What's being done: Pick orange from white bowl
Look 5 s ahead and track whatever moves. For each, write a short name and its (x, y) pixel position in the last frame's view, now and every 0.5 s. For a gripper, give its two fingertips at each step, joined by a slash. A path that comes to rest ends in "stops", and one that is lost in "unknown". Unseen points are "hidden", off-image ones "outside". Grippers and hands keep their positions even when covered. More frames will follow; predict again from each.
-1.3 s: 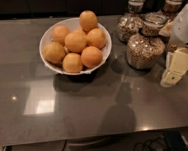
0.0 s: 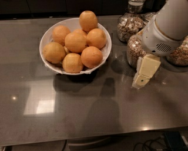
robot gripper with cream fingers: (135, 86)/(137, 35) (123, 84)/(127, 37) (112, 80)/(120, 36) (102, 76)/(114, 35) (95, 76)/(108, 38) (88, 75)/(102, 40) (84, 74)/(100, 42) (83, 74)/(99, 43) (86, 68)/(100, 45) (86, 67)/(100, 44) (83, 69)/(97, 45)

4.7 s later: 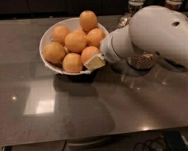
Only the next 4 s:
orange: (92, 57) (92, 57) (92, 57) (92, 57) (92, 57) (92, 57) (91, 49) (89, 38) (88, 27)
robot gripper with cream fingers: (85, 67)/(100, 44) (83, 68)/(97, 45) (83, 67)/(95, 47) (83, 67)/(95, 47) (83, 67)/(95, 47) (83, 67)/(95, 47) (82, 61)/(93, 38) (82, 52)/(90, 25) (82, 43)/(87, 12)

